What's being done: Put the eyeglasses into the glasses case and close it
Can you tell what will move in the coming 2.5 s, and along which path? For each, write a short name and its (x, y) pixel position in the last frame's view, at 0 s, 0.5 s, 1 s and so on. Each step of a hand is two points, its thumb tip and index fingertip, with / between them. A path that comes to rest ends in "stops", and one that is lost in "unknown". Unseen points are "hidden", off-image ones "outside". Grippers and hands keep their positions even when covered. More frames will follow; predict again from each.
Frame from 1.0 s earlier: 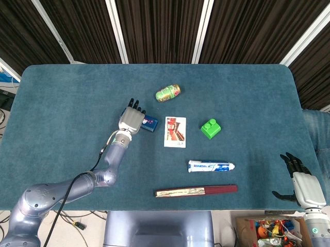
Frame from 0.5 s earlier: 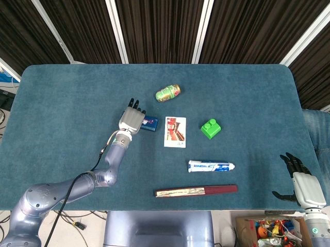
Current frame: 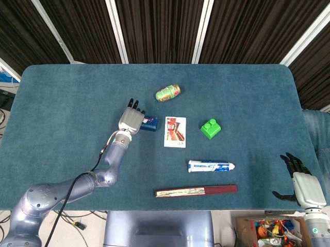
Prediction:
left robot hand: (138, 123)/(144, 112) (138, 123)/(147, 108) (135, 125)/(145, 105) (115, 141)/(123, 113) (93, 154)/(99, 123) (70, 163)/(71, 131)

